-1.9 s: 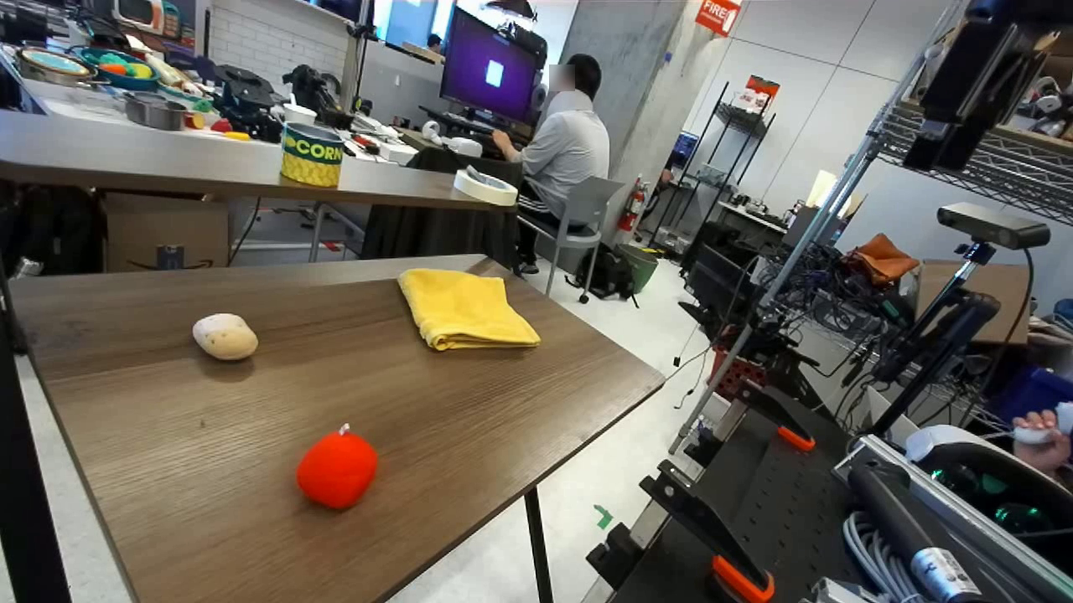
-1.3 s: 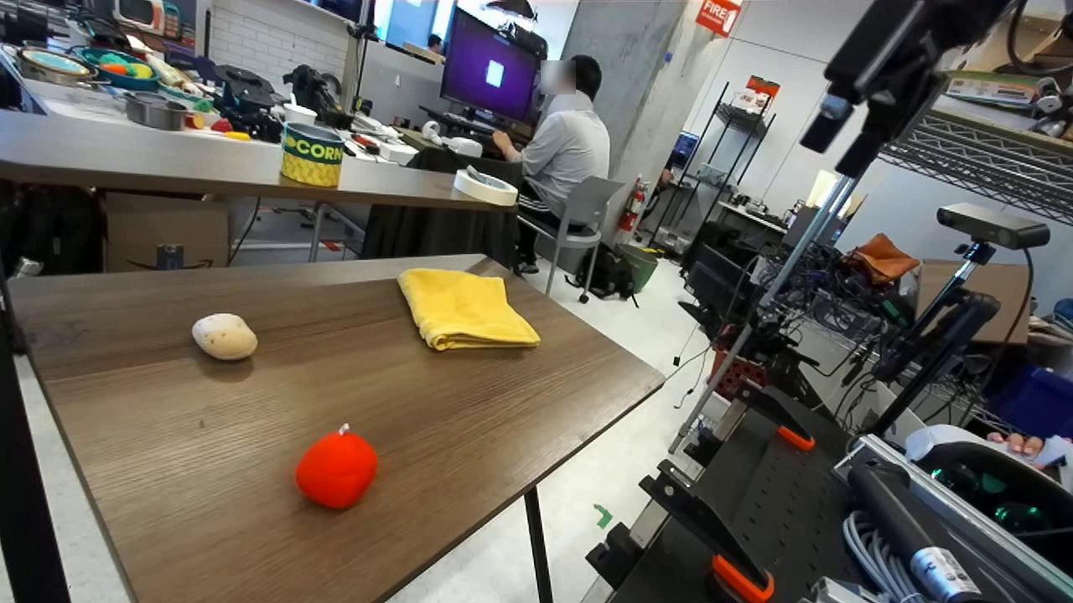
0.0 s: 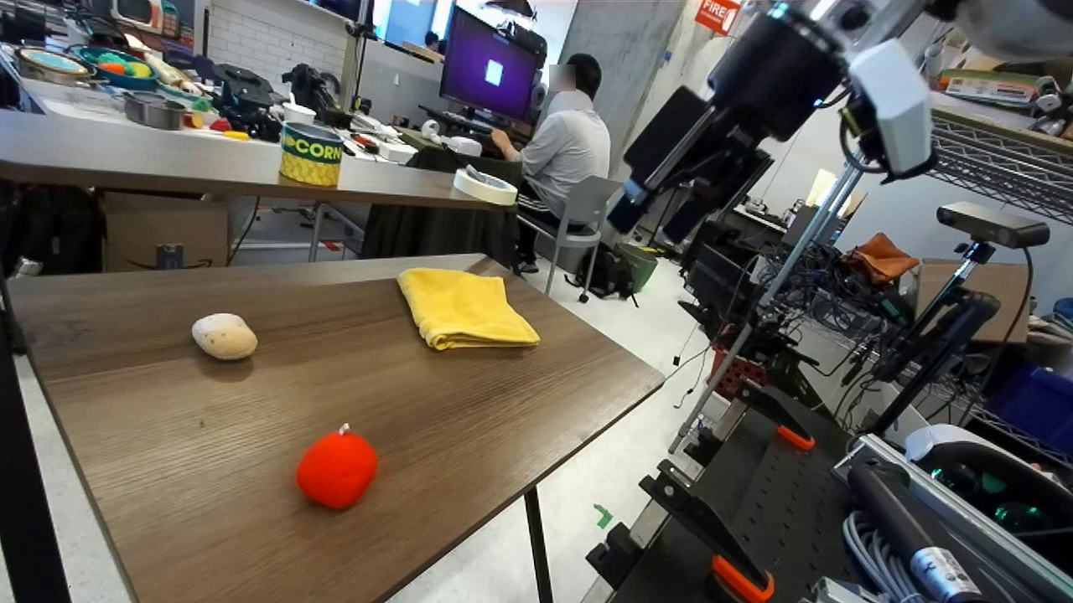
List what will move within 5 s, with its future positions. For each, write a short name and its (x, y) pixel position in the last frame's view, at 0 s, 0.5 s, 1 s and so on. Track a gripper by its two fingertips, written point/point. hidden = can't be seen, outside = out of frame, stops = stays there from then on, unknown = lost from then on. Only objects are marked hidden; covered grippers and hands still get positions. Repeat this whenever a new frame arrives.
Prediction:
red plush tomato: (337, 469) (337, 469) (337, 469) (337, 469) (337, 469) (334, 472) (336, 477) (369, 409) (471, 316) (593, 304) (645, 334)
gripper: (669, 235)/(620, 226) (564, 291)/(503, 305) (536, 329)/(471, 350) (513, 350)/(444, 381) (427, 389)/(340, 434) (361, 437)/(265, 495) (314, 462)/(269, 488) (321, 408)/(319, 408) (463, 263)/(462, 263) (597, 271)/(596, 271) (652, 320)/(651, 320)

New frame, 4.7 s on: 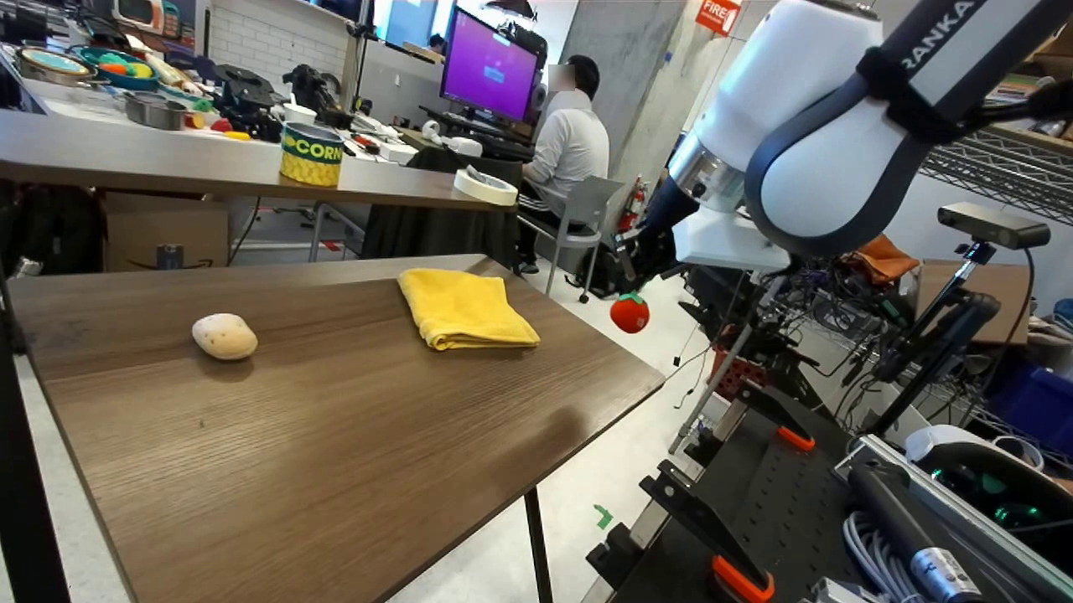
red plush tomato: (629, 313) (654, 345) (649, 341) (619, 347) (589, 346) (571, 333) stops
gripper: (626, 287)/(625, 287) (657, 325)/(656, 325) (651, 314)/(650, 314) (648, 322)/(641, 320) (647, 312)/(609, 302) (575, 260)/(519, 236) (540, 248)/(481, 223) (544, 269)/(486, 248) (533, 286)/(479, 270) (522, 284)/(468, 268) (468, 311)/(410, 296)

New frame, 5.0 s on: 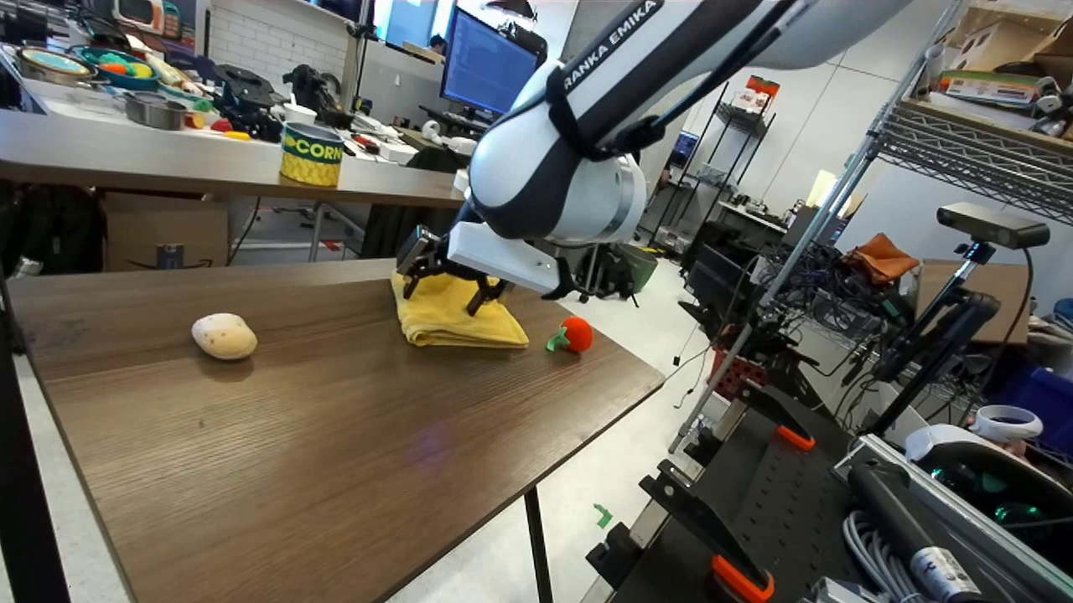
red plush tomato: (573, 335) (573, 335) (573, 335) (582, 335) (608, 340) stops
folded yellow cloth: (456, 312) (459, 313) (461, 332) (511, 316) (514, 303) (421, 301) (363, 309) (456, 305) (451, 315) (388, 382) (492, 385)
gripper: (468, 311)/(410, 296) (472, 319)/(415, 306) (465, 352)/(404, 344) (519, 331)/(468, 316) (526, 318)/(482, 297) (430, 315)/(375, 290) (367, 322)/(298, 301) (463, 315)/(409, 301) (452, 332)/(392, 328) (405, 393)/(328, 410) (519, 397)/(462, 411)

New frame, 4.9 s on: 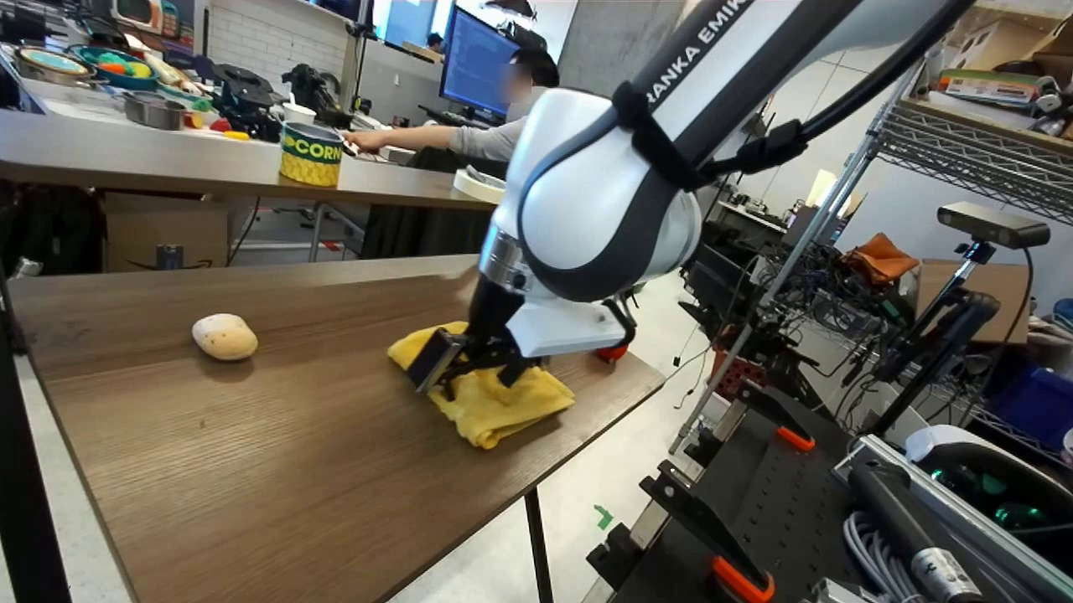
folded yellow cloth: (483, 385) (548, 387) (476, 410) (284, 498) (290, 485) (447, 384) (474, 383) (407, 456) (454, 435) (535, 383) (493, 357)
gripper: (499, 397)/(439, 413) (581, 401)/(527, 412) (496, 427)/(434, 448) (332, 508)/(222, 578) (333, 488)/(227, 548) (471, 400)/(407, 415) (492, 393)/(435, 413) (433, 460)/(370, 521) (472, 459)/(418, 513) (562, 392)/(515, 406) (508, 376)/(453, 383)

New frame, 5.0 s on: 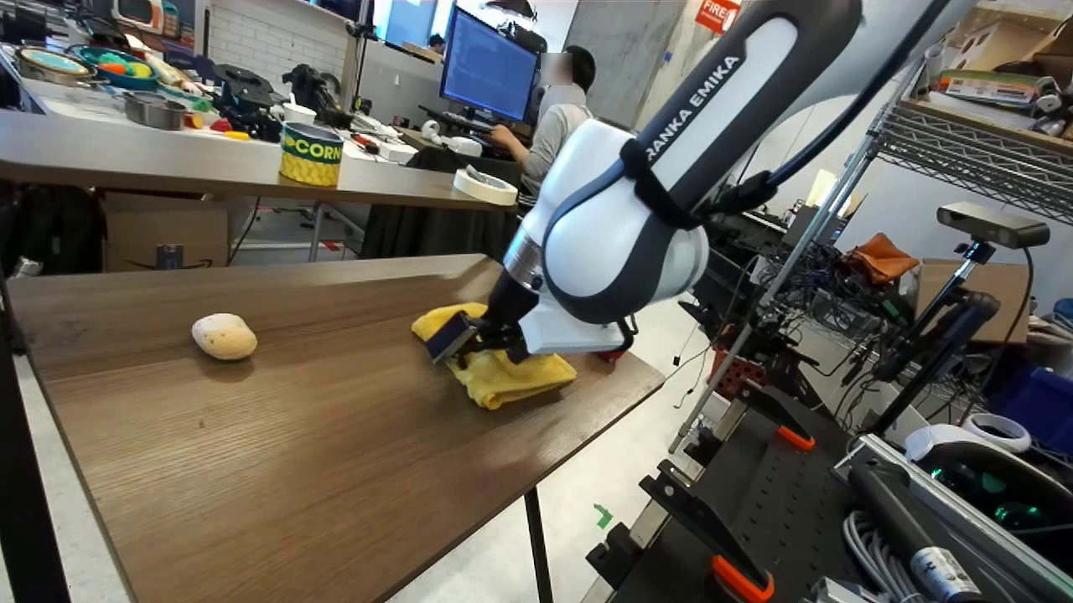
folded yellow cloth: (493, 357) (489, 309) (501, 292) (397, 290) (360, 290) (452, 297) (440, 322) (412, 360) (469, 362) (498, 369) (442, 410)
gripper: (508, 376)/(453, 383) (490, 322)/(440, 309) (515, 300)/(475, 278) (409, 295)/(355, 268) (363, 301)/(302, 269) (490, 305)/(445, 283) (457, 330)/(402, 314) (398, 386)/(324, 384) (486, 375)/(427, 371) (514, 388)/(458, 388) (463, 425)/(400, 448)

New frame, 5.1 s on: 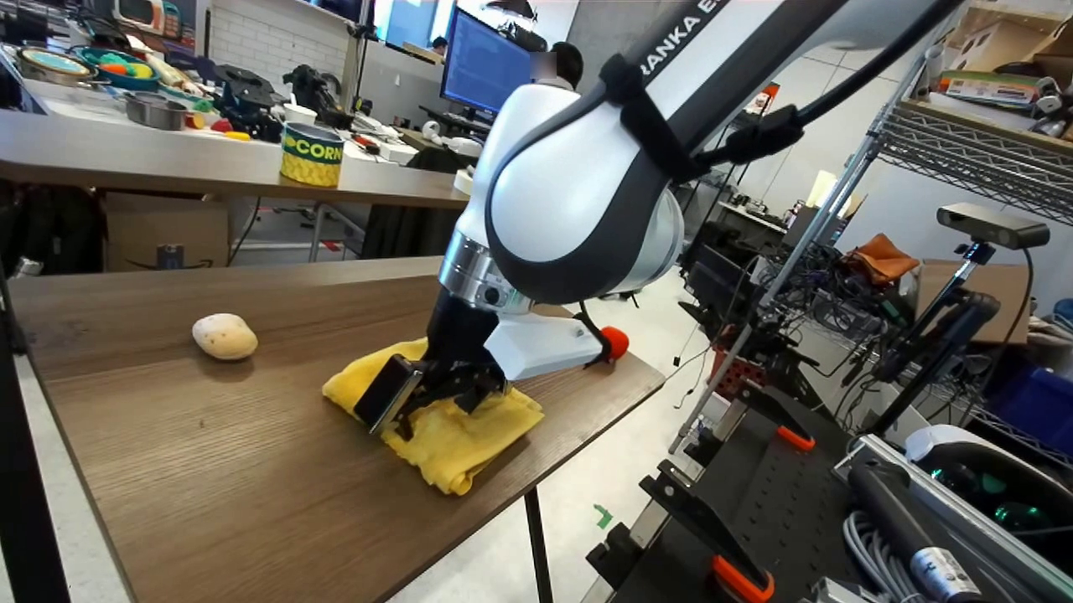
folded yellow cloth: (434, 415) (459, 399) (485, 382) (495, 364) (473, 353) stops
beige potato: (225, 337) (225, 337) (225, 337) (225, 337) (225, 337) (225, 337) (225, 337) (197, 341) (184, 333) (301, 253) (446, 243)
gripper: (458, 430)/(393, 455) (472, 424)/(409, 445) (524, 393)/(468, 402) (507, 375)/(450, 378) (457, 315)/(393, 308) (366, 314)/(285, 300) (295, 351)/(202, 344) (224, 349)/(124, 344) (178, 340)/(140, 338) (273, 244)/(262, 241) (435, 243)/(428, 240)

